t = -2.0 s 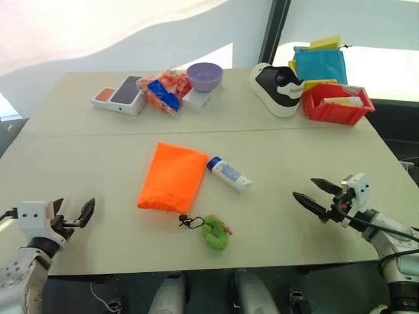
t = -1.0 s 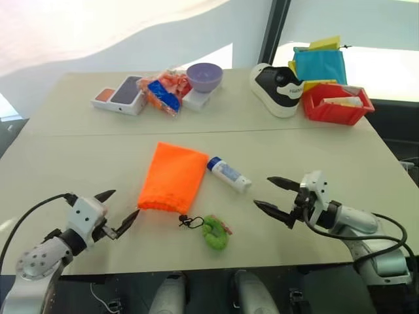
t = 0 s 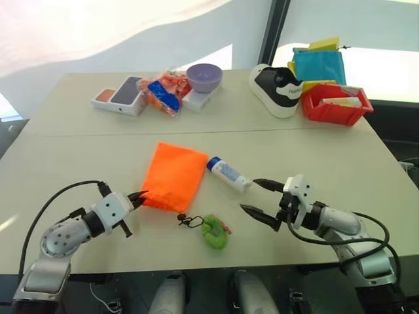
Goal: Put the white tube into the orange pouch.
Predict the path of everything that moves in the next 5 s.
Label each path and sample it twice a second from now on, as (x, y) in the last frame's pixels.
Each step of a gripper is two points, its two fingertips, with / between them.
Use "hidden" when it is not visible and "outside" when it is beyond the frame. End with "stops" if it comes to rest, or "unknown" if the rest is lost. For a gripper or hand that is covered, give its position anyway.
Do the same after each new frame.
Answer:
orange drawstring pouch: (174, 177) (174, 176) (173, 176) (173, 175) (173, 175) (174, 175) (175, 173) (175, 167) (175, 167) (175, 164) (174, 161)
white tube with blue cap: (229, 174) (229, 174) (228, 169) (229, 175) (223, 184) (208, 200) (188, 213) (199, 184) stops
green plush ring: (215, 232) (213, 231) (211, 230) (211, 230) (211, 230) (211, 230) (211, 230) (196, 218) (185, 190) stops
left gripper: (149, 191)/(146, 198) (154, 190)/(152, 196) (155, 190)/(153, 195) (156, 188)/(155, 194) (156, 186)/(155, 192) (156, 183)/(156, 188) (156, 179)/(158, 184) (168, 175)/(170, 177) (178, 175)/(179, 178) (172, 173)/(172, 175) (164, 169)/(164, 171)
right gripper: (253, 181)/(240, 204) (245, 168)/(228, 184) (239, 171)/(229, 179) (242, 175)/(232, 186) (236, 182)/(228, 195) (222, 195)/(216, 212) (204, 207)/(198, 225) (212, 182)/(202, 193) (208, 184)/(200, 198) stops

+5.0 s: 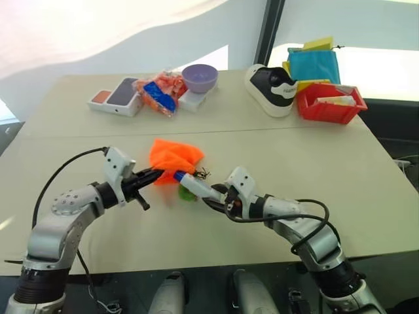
orange drawstring pouch: (174, 161) (174, 162) (174, 162) (175, 164) (178, 171) (174, 173) (169, 174) (166, 174) (165, 174) (165, 173) (160, 175)
white tube with blue cap: (196, 186) (195, 186) (194, 186) (190, 179) (189, 172) hidden hidden (174, 173) (173, 177) (172, 175) hidden
left gripper: (164, 169)/(164, 171) (165, 171)/(166, 173) (166, 174)/(166, 176) (175, 173)/(175, 175) (188, 178)/(189, 180) (187, 183)/(187, 186) (185, 189)/(185, 192) (175, 184)/(176, 186) (163, 176)/(164, 178) (166, 175)/(166, 177) (150, 183)/(151, 185)
right gripper: (210, 186)/(202, 198) (209, 187)/(199, 199) (208, 188)/(199, 199) (200, 179)/(190, 190) (198, 172)/(189, 182) (192, 174)/(185, 186) (185, 174)/(181, 187) (184, 175)/(177, 190) (196, 178)/(195, 181) (181, 186)/(179, 188) (190, 183)/(186, 190)

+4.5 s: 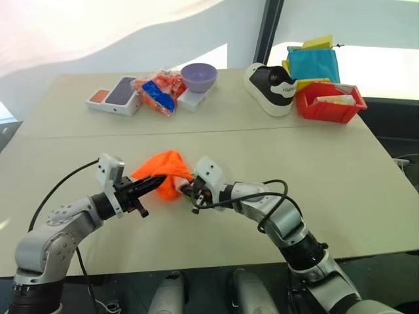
orange drawstring pouch: (165, 173) (160, 175) (155, 177) (156, 177) (163, 179) (167, 179) stops
green plush ring: (194, 190) (194, 190) (194, 190) (206, 187) (224, 181) (227, 179) (232, 183) (236, 183) (235, 198) (240, 211) (247, 193)
left gripper: (166, 175)/(166, 177) (150, 183)/(151, 185) (135, 191)/(137, 193) (131, 179)/(141, 189) (146, 167)/(158, 185) (178, 169)/(185, 192) (181, 168)/(186, 190) (181, 171)/(185, 193) (184, 173)/(188, 194) (184, 175)/(188, 197) (185, 178)/(189, 200)
right gripper: (181, 186)/(179, 188) (190, 183)/(186, 190) (198, 180)/(192, 191) (210, 180)/(207, 185) (225, 174)/(223, 176) (228, 171)/(227, 174) (234, 174)/(232, 177) (236, 175)/(234, 178) (236, 188)/(234, 192) (241, 199)/(238, 204) (247, 184)/(245, 187)

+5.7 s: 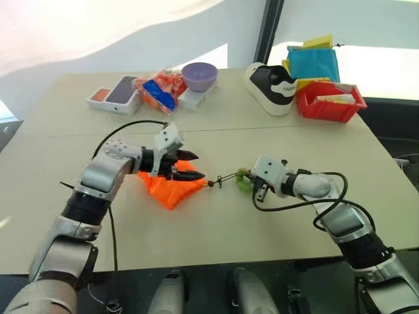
green plush ring: (245, 181) (245, 182) (244, 183) (245, 182) (246, 179) (246, 179) (245, 179) (245, 179) (245, 179) (241, 172) (241, 173)
left gripper: (199, 158)/(206, 176) (205, 170)/(211, 186) (208, 179)/(212, 190) (209, 184)/(210, 186) (209, 181)/(210, 186) (213, 177)/(215, 190) (212, 178)/(214, 187) (211, 181)/(211, 183) (209, 166)/(213, 180) (203, 158)/(208, 177) (207, 162)/(211, 181)
right gripper: (245, 173)/(244, 176) (245, 175)/(243, 178) (244, 177)/(243, 179) (245, 175)/(244, 177) (246, 172)/(245, 175) (246, 172)/(244, 175) (245, 172)/(244, 175) (245, 172)/(244, 175) (245, 172)/(244, 174) (242, 165)/(240, 168) (242, 166)/(240, 168)

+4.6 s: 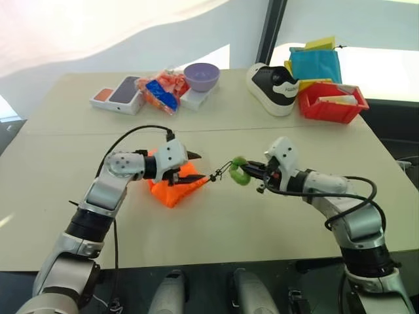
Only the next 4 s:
orange drawstring pouch: (173, 177) (168, 175) (167, 176) (166, 176) (166, 176) (166, 176) (163, 176) (159, 176) (158, 176)
green plush ring: (240, 171) (241, 173) (240, 176) (238, 179) (237, 178) (236, 177) (243, 174) (247, 177) (243, 184)
left gripper: (202, 157)/(206, 176) (208, 163)/(212, 183) (207, 167)/(213, 185) (206, 171)/(213, 188) (208, 172)/(214, 189) (213, 177)/(215, 185) (203, 182)/(203, 186) (187, 183)/(190, 194) (142, 175)/(157, 190)
right gripper: (242, 163)/(240, 166) (242, 166)/(240, 169) (241, 169)/(239, 171) (240, 171)/(238, 174) (239, 170)/(237, 173) (238, 169)/(236, 173) (246, 167)/(244, 170) (253, 167)/(248, 172) (264, 165)/(252, 178)

